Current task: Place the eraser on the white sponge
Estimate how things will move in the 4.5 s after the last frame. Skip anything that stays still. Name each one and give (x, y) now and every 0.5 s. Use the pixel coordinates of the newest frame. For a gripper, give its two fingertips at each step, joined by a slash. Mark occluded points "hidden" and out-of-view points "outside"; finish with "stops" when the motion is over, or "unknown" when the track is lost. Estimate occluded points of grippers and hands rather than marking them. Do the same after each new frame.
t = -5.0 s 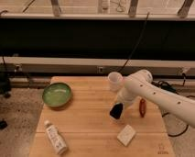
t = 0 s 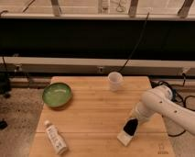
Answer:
robot's right gripper: (135, 126)/(129, 122) (135, 126)/(129, 122) (135, 127)/(129, 122) (135, 127)/(129, 123) (136, 127)/(130, 123) (136, 128)/(130, 123) (136, 128)/(130, 124) (136, 128)/(130, 124) (137, 131)/(124, 123) (141, 133)/(120, 121)

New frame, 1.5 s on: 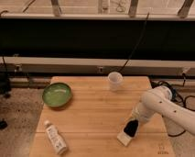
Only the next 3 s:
robot's right gripper: (135, 127)/(129, 123) (136, 127)/(130, 123) (136, 128)/(130, 123) (136, 128)/(130, 124) (136, 128)/(130, 124) (137, 131)/(124, 123) (141, 133)/(120, 121)

